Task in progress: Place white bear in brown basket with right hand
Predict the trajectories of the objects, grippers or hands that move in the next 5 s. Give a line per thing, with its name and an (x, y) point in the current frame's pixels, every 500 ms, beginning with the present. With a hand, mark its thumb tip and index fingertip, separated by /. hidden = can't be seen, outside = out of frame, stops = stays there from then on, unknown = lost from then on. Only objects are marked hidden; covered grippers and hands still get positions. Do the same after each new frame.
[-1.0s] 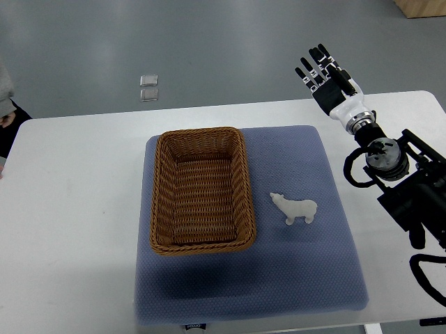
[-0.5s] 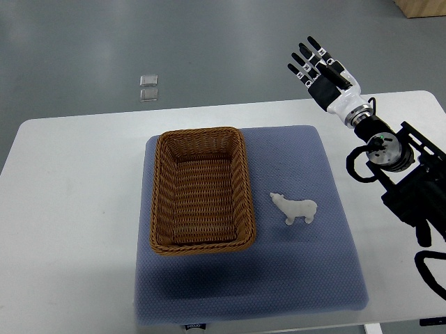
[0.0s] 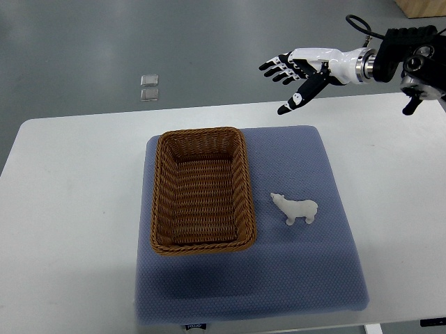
white toy bear: (295, 209) (295, 209) (295, 209) (295, 209) (295, 209) (295, 208) (302, 192) (293, 155) (257, 120) (214, 124) (185, 160)
right robot hand: (280, 111)/(261, 68) (311, 145)/(273, 106) (311, 174)/(280, 134) (307, 203)/(278, 163) (302, 223)/(275, 185) (296, 223)/(277, 192) (297, 202)/(291, 177) (288, 166)/(283, 139) (254, 131)/(247, 102) (211, 135)/(203, 107) (181, 172)/(173, 147)

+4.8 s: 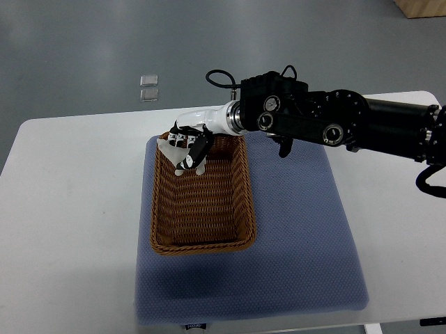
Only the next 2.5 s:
white toy bear: (183, 155) (188, 168) (191, 180) (188, 184) stops
right robot hand: (178, 167)/(171, 141) (184, 179)/(176, 155) (188, 188)/(177, 165) (190, 171)/(174, 144) (226, 98)/(219, 63) (300, 65)/(296, 37)

